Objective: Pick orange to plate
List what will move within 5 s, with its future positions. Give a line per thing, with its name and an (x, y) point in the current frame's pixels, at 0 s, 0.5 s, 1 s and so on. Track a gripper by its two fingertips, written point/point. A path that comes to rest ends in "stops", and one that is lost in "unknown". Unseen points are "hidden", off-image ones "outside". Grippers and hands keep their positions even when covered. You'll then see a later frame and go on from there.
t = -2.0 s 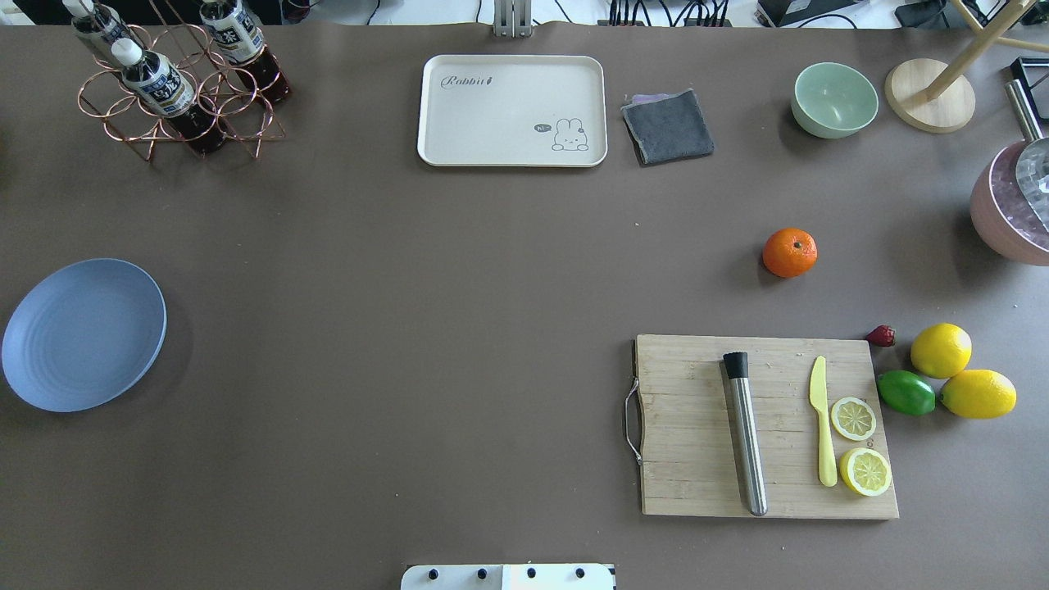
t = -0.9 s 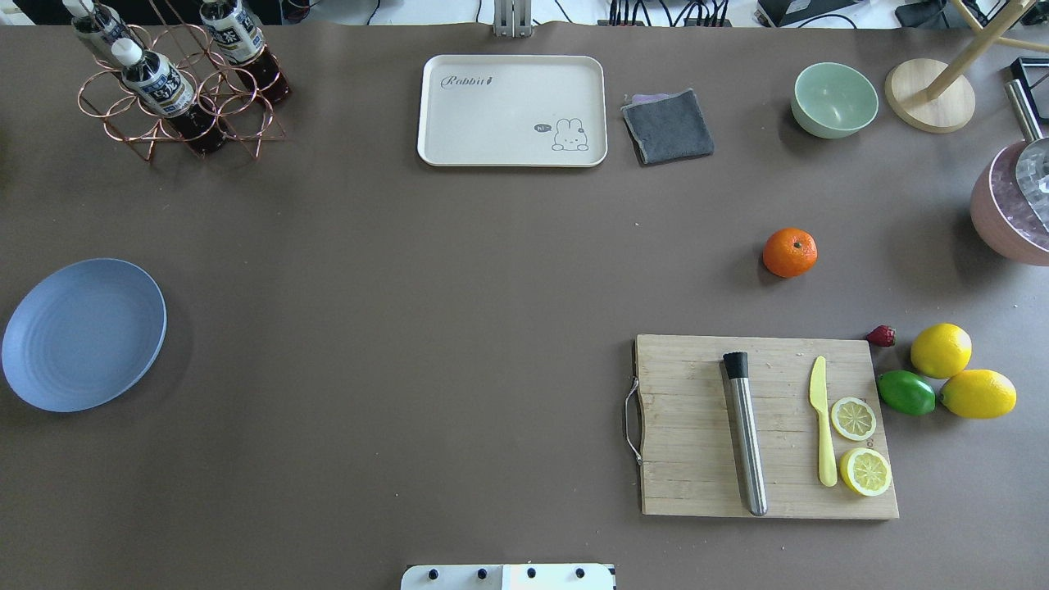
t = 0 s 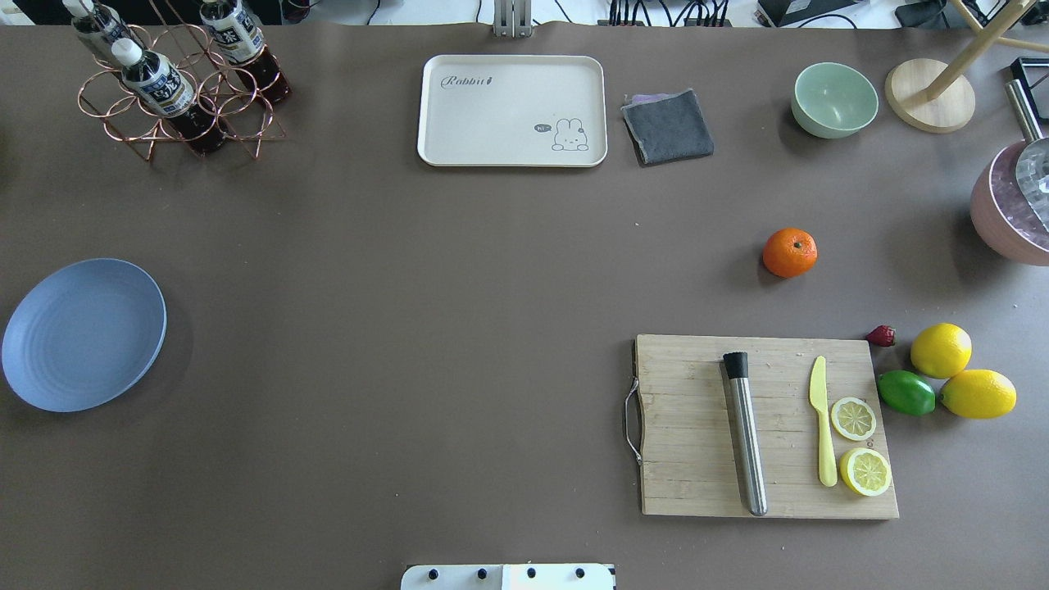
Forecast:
blue plate: (84, 334) (84, 334) (84, 334) (84, 334) (84, 334) (84, 334) (84, 334) (84, 334) (84, 334) (84, 334) (106, 328)
robot's left gripper: outside outside outside outside outside outside outside outside outside/(20, 317) (13, 316)/(33, 322) (38, 319)/(40, 319)
robot's right gripper: outside outside outside outside outside outside (1032, 229)/outside (997, 231)/outside stops

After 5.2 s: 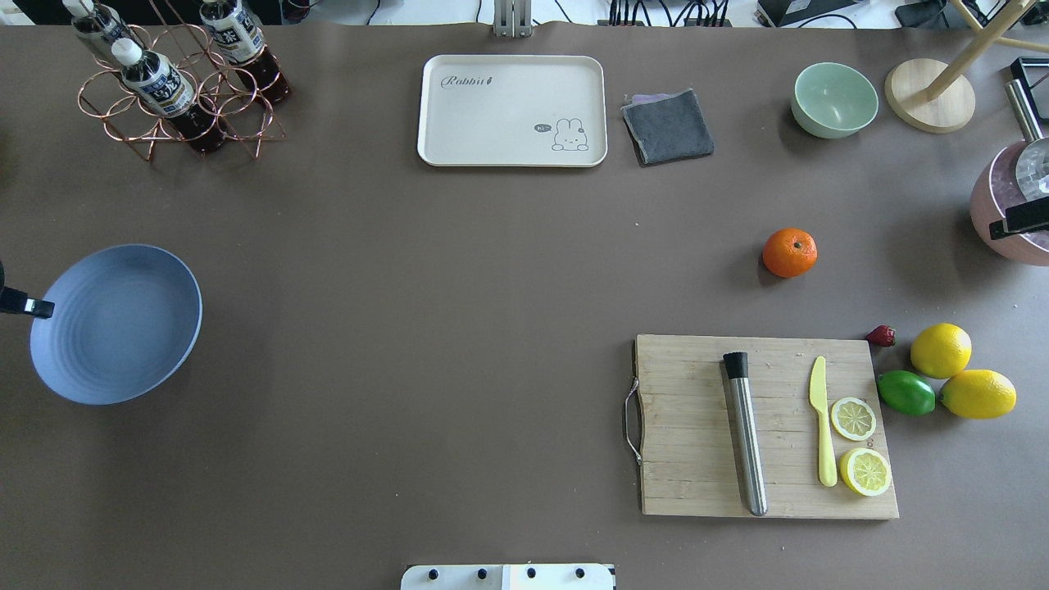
blue plate: (116, 325) (226, 235) (390, 246) (495, 278) (519, 296) stops
robot's left gripper: (55, 308)/(56, 308) (158, 239)/(159, 239) (326, 244)/(328, 244) (430, 285)/(431, 285) (446, 295)/(448, 294) (392, 261)/(440, 255) (206, 185)/(268, 187) outside outside outside outside
robot's right gripper: (994, 232)/outside (993, 232)/outside (993, 233)/outside (990, 234)/outside (975, 228)/(1035, 228) (941, 220)/(999, 222) (874, 212)/(934, 214) (810, 207)/(869, 211) (769, 219)/(827, 223) (759, 240)/(816, 241) (759, 251)/(816, 252)

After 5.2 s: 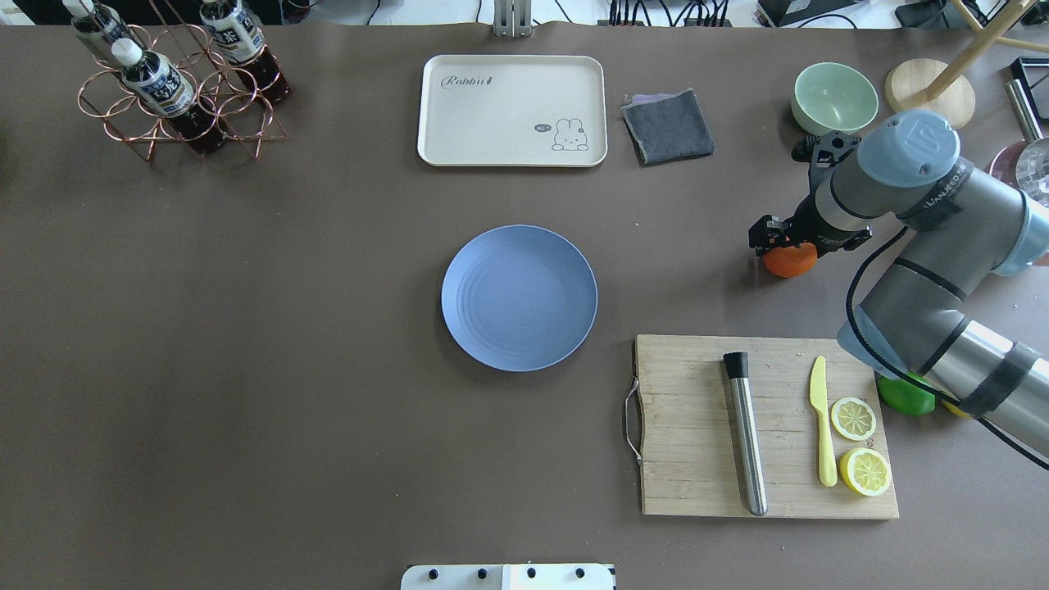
orange: (790, 252) (742, 239) (615, 247) (528, 284) (519, 298) stops
robot's right gripper: (758, 249)/(813, 251) (721, 228)/(767, 233) (593, 234)/(640, 250) (504, 271)/(547, 293) (492, 291)/(534, 311) (494, 287)/(545, 307) (533, 218)/(592, 237) (724, 161)/(789, 168) (951, 181)/(1017, 173) outside outside

